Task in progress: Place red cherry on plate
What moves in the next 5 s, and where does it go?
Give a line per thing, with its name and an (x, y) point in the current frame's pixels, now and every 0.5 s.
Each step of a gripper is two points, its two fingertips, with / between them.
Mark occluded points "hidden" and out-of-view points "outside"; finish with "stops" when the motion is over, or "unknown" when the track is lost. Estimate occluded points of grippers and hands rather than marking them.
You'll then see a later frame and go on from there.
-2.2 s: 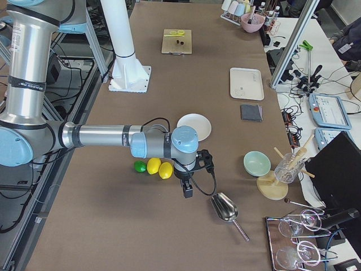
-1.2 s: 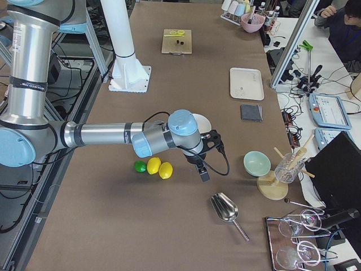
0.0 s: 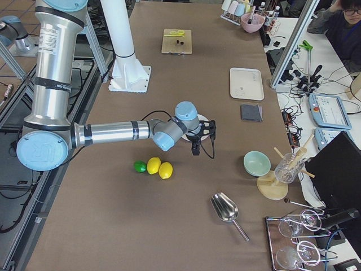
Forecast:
white round plate: (194, 127) (194, 127) (194, 127) (195, 120) (195, 107) (195, 91) (195, 75) stops
robot's left gripper: outside outside outside outside outside outside outside outside outside (207, 1)/(204, 3) (197, 18)/(193, 20)
robot's right gripper: (198, 137)/(197, 152) (191, 135)/(190, 147) (190, 138)/(190, 142) (191, 136)/(191, 136) (199, 113)/(199, 114) (196, 90)/(196, 91) (191, 82)/(191, 83) (191, 79)/(190, 82) (197, 71)/(194, 82) (207, 79)/(206, 91) (216, 95)/(218, 108)

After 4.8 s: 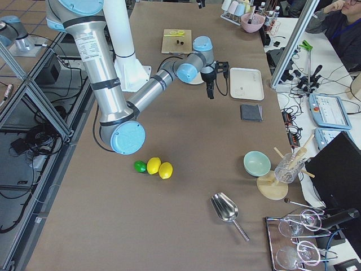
dark red cherry: (178, 42) (178, 42) (178, 42) (178, 42) (178, 42) (178, 42) hidden hidden hidden (195, 75) (195, 75)
dark red cherry: (182, 43) (182, 43) (182, 43) (182, 43) (182, 43) (183, 44) (183, 46) (184, 48) (187, 58) (189, 70) (190, 73)
robot's left gripper: (202, 10)/(199, 11) (191, 26)/(187, 29) (183, 34)/(179, 38) (179, 39)/(176, 41) (178, 40)/(176, 42) (177, 40)/(176, 41) (178, 40)/(178, 40) (183, 46)/(183, 46) (191, 58)/(191, 59) (193, 65)/(193, 65) (196, 57)/(198, 59)
robot's right gripper: (213, 88)/(214, 101) (217, 106)/(220, 119) (217, 113)/(220, 128) (216, 115)/(220, 129) (216, 115)/(220, 129) (216, 115)/(220, 129) (217, 115)/(220, 130) (216, 119)/(219, 134) (213, 127)/(215, 143) (201, 145)/(202, 162) (196, 150)/(194, 169)

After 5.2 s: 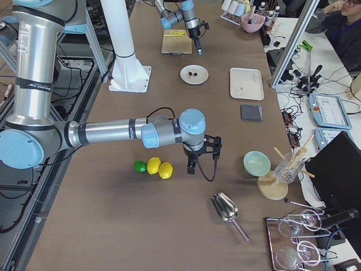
robot's left gripper: (201, 48)/(202, 51) (211, 12)/(211, 16) outside outside outside stops
robot's right gripper: (195, 153)/(192, 172) (192, 164)/(191, 182) (189, 166)/(190, 183) stops

